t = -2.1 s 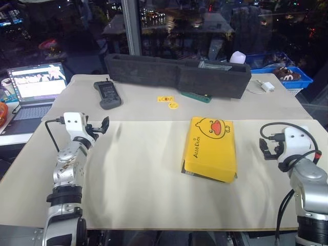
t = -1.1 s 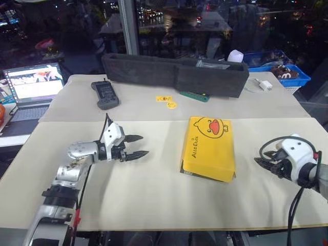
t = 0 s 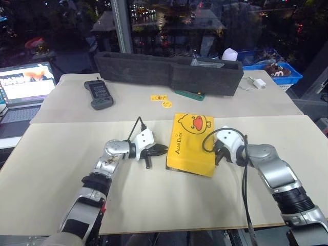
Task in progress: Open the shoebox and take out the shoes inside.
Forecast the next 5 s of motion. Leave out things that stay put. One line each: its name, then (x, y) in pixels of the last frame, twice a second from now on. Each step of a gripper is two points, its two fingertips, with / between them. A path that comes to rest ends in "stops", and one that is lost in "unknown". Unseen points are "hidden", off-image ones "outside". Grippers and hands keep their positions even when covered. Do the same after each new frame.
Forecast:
yellow duck shoebox: (192, 145) (184, 151) (186, 150) (186, 150) (171, 146) (160, 146) (151, 146) stops
left gripper: (168, 151)/(169, 148) (159, 165)/(159, 161) (145, 168)/(144, 165) (128, 173)/(126, 169) (133, 170)/(130, 166) (133, 173)/(131, 169) (133, 175)/(132, 171) (136, 169)/(135, 165) (138, 164)/(137, 160) stops
right gripper: (212, 150)/(212, 147) (207, 154)/(207, 151) (217, 156)/(218, 153) (229, 156)/(229, 154) (195, 153)/(195, 150) (170, 133)/(171, 130) (153, 120)/(153, 116) (164, 137)/(160, 121) (172, 151)/(164, 127) (171, 155)/(157, 137) (177, 158)/(162, 142)

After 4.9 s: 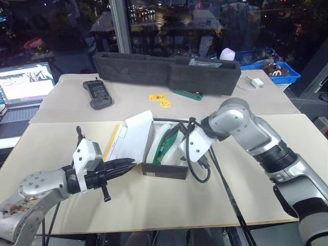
yellow duck shoebox: (150, 145) (151, 145) (149, 144) (148, 143) (147, 142) (150, 142) (148, 142) (147, 142) (147, 142) (143, 142) (141, 143)
green shoe with white sole: (172, 147) (173, 147) (171, 145) (170, 135) (170, 119) (245, 113) (249, 135) (244, 138) (248, 139) (243, 138) (240, 139)
green shoe with white sole: (158, 145) (159, 145) (157, 144) (154, 144) (151, 144) (156, 143) (153, 143) (152, 143) (151, 143) (147, 143) (144, 144)
left gripper: (136, 164)/(135, 160) (138, 163)/(137, 159) (140, 160)/(138, 156) (141, 160)/(139, 156) (141, 159)/(140, 155) (145, 158)/(143, 154) (146, 158)/(144, 154) (145, 158)/(143, 154) (145, 158)/(143, 154) (143, 159)/(141, 155) (142, 159)/(141, 155)
right gripper: (178, 158)/(163, 141) (172, 158)/(159, 147) (169, 154)/(167, 150) (168, 143)/(168, 140) (167, 126)/(166, 124) (231, 117)/(231, 114) (238, 141)/(238, 137) (215, 153)/(221, 136) (153, 144)/(142, 121) (154, 152)/(142, 132) (149, 154)/(139, 137)

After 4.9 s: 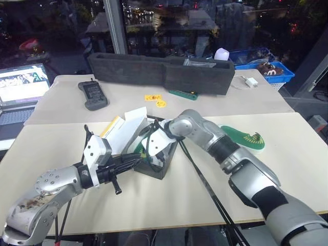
yellow duck shoebox: (141, 142) (139, 143) (142, 150) (146, 150) (149, 149) (150, 148) (151, 148) (151, 148) (151, 148) (152, 147) (154, 146)
green shoe with white sole: (145, 144) (142, 145) (147, 147) (147, 136) (146, 108) (194, 105) (234, 145) (243, 156) (244, 155) stops
left gripper: (142, 159)/(141, 155) (141, 158)/(140, 154) (145, 156)/(143, 152) (145, 155)/(143, 152) (145, 153)/(143, 150) (146, 149)/(144, 145) (148, 148)/(146, 144) (148, 148)/(146, 144) (138, 143)/(136, 140) (91, 127)/(86, 126) (61, 144)/(57, 144)
right gripper: (151, 155)/(139, 135) (144, 149)/(140, 143) (145, 144)/(142, 140) (145, 127)/(144, 124) (150, 97)/(149, 94) (198, 96)/(199, 93) (233, 134)/(234, 131) (236, 144)/(239, 137) (235, 136)/(242, 125) (237, 121)/(248, 113) (250, 138)/(263, 130)

